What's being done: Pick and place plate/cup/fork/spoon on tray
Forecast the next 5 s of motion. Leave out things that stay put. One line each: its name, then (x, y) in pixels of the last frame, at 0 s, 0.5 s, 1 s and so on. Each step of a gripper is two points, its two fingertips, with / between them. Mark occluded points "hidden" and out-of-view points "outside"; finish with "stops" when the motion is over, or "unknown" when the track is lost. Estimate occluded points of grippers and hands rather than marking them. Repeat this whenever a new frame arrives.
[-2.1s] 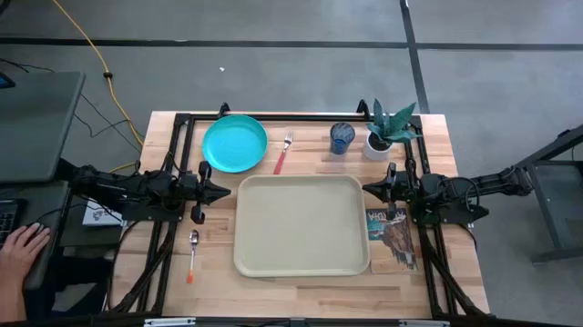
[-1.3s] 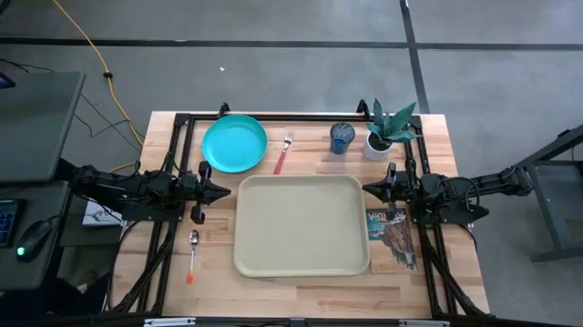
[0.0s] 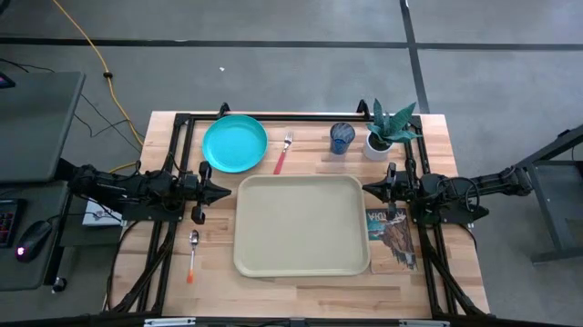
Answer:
robot's right gripper: (363, 187)/(363, 187) (363, 187)/(363, 187) (363, 187)/(363, 187) (363, 187)/(363, 187) (375, 168)/(375, 168) (338, 138)/(342, 134) (330, 142)/(337, 133) (333, 147)/(339, 138) (332, 141)/(333, 140) (330, 167)/(330, 167) (339, 197)/(339, 197)

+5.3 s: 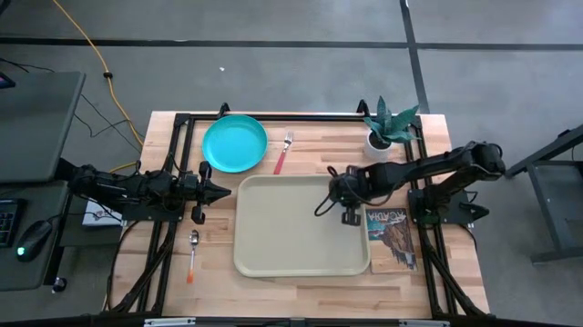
robot's left gripper: (231, 193)/(231, 193) (231, 193)/(231, 193) (231, 193)/(231, 193) (231, 193)/(231, 193) (231, 193)/(231, 193) (231, 193)/(231, 193) (231, 193)/(231, 193) (230, 192)/(230, 192) (230, 167)/(231, 171) (229, 167)/(236, 176) (232, 168)/(235, 178)
robot's right gripper: (342, 200)/(342, 200) (340, 200)/(340, 200) (337, 202)/(337, 202) (338, 203)/(338, 203) (337, 203)/(338, 196) (342, 194)/(344, 181) (350, 182)/(354, 169) stops

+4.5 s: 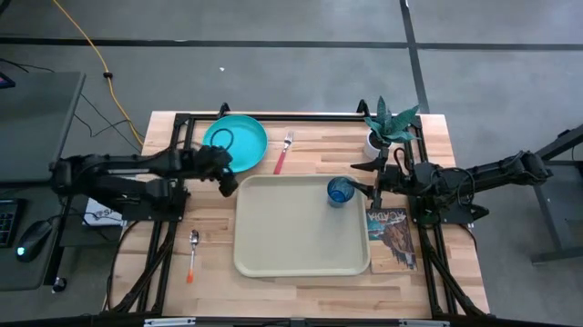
teal plate: (235, 144) (235, 144) (235, 144) (233, 136) (249, 159) (278, 201) (291, 219) (290, 225) stops
robot's left gripper: (229, 167)/(236, 176) (232, 168)/(235, 178) (224, 163)/(226, 174) (230, 164)/(230, 165) (242, 167)/(242, 167) (259, 219)/(259, 219) (264, 237)/(264, 237) (262, 243)/(262, 243) (263, 242)/(260, 245) (262, 238)/(255, 247) (225, 225)/(226, 238)

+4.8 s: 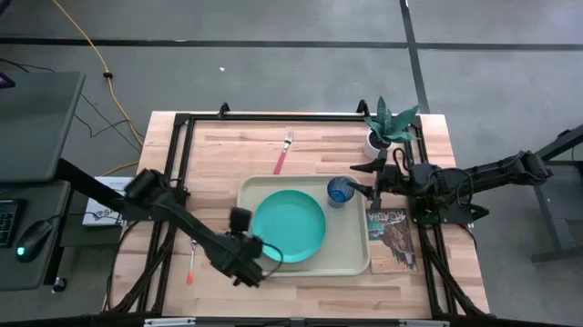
orange-handled spoon: (192, 255) hidden hidden hidden (195, 255) (199, 251) (218, 236) (245, 216) (246, 212) (249, 211) (253, 210)
robot's left gripper: (241, 226)/(238, 238) (192, 235)/(200, 244) (193, 250)/(202, 257) (188, 252)/(195, 257) (191, 253)/(196, 257) (198, 248)/(198, 248) (230, 237)/(230, 237) (251, 215)/(251, 215) (252, 208)/(252, 208) (255, 206)/(255, 206) (261, 207)/(261, 207)

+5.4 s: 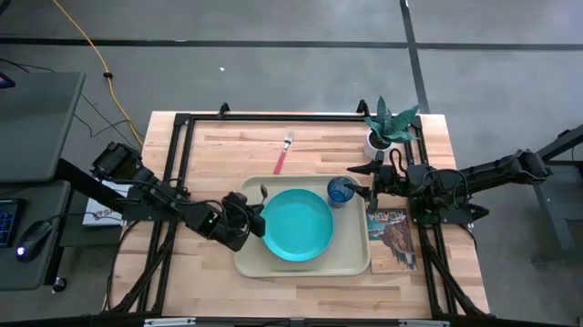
orange-handled spoon: (257, 210) (249, 215) (243, 221) (245, 221) (246, 222) (247, 222) stops
robot's left gripper: (264, 206)/(264, 206) (254, 214)/(254, 214) (248, 220)/(248, 220) (248, 217)/(248, 217) (249, 219)/(249, 219) (249, 220)/(249, 220) (248, 216)/(251, 217) (241, 195)/(245, 197) (264, 171)/(266, 174) (278, 152)/(282, 155) (276, 143)/(283, 148)

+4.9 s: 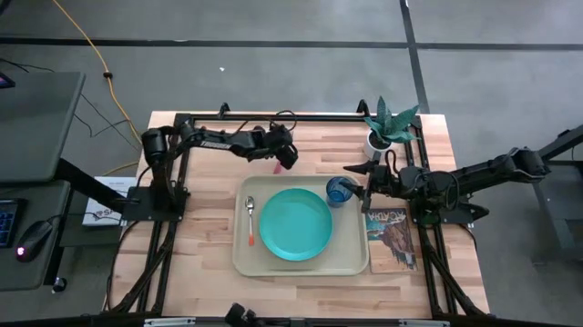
pink-handled fork: (283, 153) (284, 153) (286, 153) (285, 151) (283, 148) (275, 156) (255, 197) (275, 201) (279, 215) stops
robot's left gripper: (278, 143)/(285, 148) (277, 147)/(284, 152) (284, 148)/(291, 153) (283, 152)/(290, 157) (286, 152)/(287, 153) (277, 156)/(277, 156) (259, 198)/(259, 198) (262, 202)/(262, 202) (261, 200)/(261, 200) (268, 224)/(268, 224) (244, 289)/(244, 289)

